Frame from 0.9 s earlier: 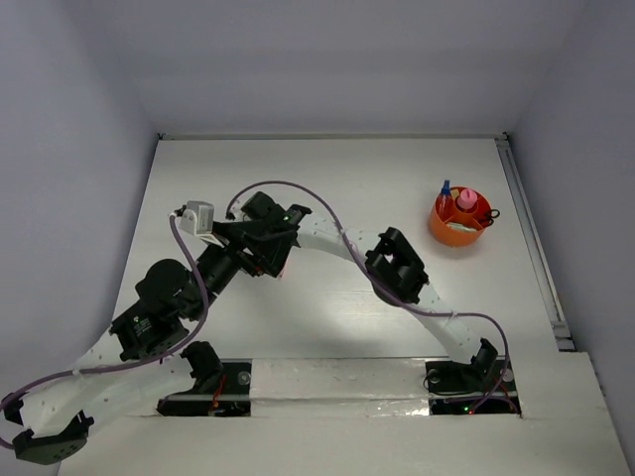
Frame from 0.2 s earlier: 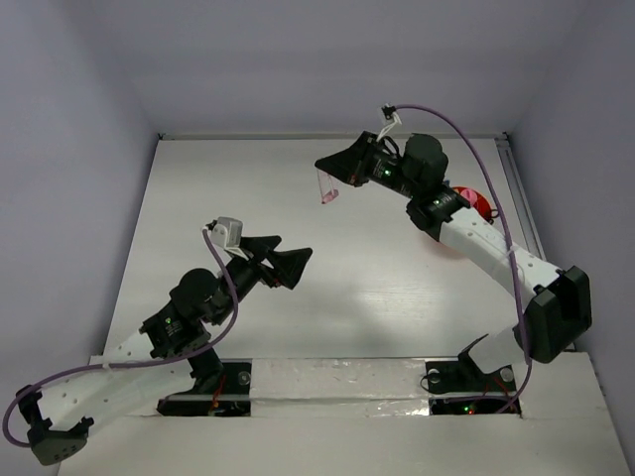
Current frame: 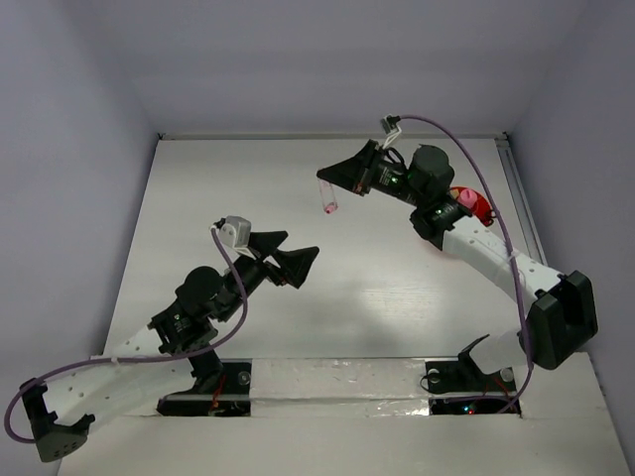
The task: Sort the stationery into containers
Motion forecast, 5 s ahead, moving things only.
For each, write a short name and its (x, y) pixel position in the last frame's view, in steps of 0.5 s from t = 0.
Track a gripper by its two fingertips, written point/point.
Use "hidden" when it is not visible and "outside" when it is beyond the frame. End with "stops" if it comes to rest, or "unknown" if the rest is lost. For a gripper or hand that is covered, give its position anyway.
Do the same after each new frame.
pink highlighter with clear cap: (328, 198) (340, 207) (341, 216) (339, 218) (339, 220) (343, 219) (350, 217) (355, 220) (356, 224) stops
robot's left gripper: (288, 232)/(318, 247) (304, 220)/(335, 244) (323, 220)/(355, 250) (341, 227)/(356, 241) (346, 231)/(350, 235) (348, 235)/(352, 238) (359, 233)/(363, 236) (362, 233)/(365, 235) (363, 236)/(366, 238) stops
robot's right gripper: (319, 171)/(320, 171) (331, 180)/(330, 181) (331, 192)/(330, 193) (328, 196)/(327, 197) (326, 195)/(325, 196) (330, 193)/(330, 193) (340, 193)/(340, 192) (343, 195)/(344, 193) (345, 200)/(346, 198) (349, 208)/(350, 206) (350, 207)/(351, 205)

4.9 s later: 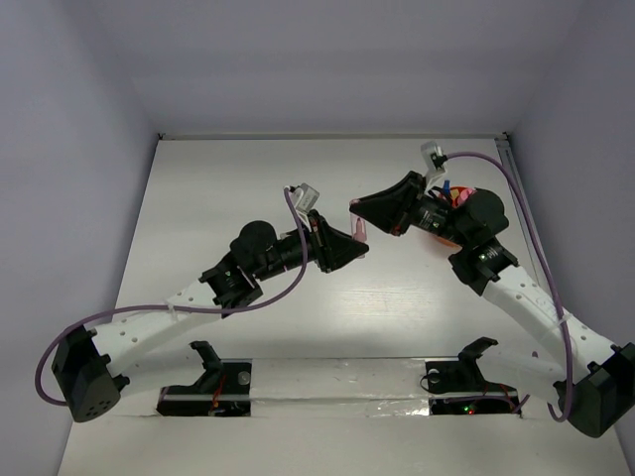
pink highlighter with clear cap: (358, 229) (354, 225) (356, 239) (357, 245) (358, 250) (360, 253) (355, 225) (415, 209) (462, 207) (463, 219) (462, 225)
robot's left gripper: (364, 241)/(367, 243) (359, 234)/(362, 236) (360, 241)/(362, 244) (359, 248)/(362, 250) (359, 251)/(362, 254) (358, 256)/(361, 259) (345, 225)/(360, 237) (300, 231)/(325, 251) (300, 245)/(330, 260) (294, 244)/(324, 258) (293, 243)/(324, 257)
robot's right gripper: (350, 208)/(351, 206) (347, 206)/(348, 204) (349, 223)/(350, 221) (350, 235)/(351, 232) (353, 242)/(354, 240) (353, 246)/(354, 244) (351, 208)/(353, 207) (422, 171)/(425, 173) (478, 195)/(481, 198) (482, 202)/(485, 205) (479, 202)/(490, 214)

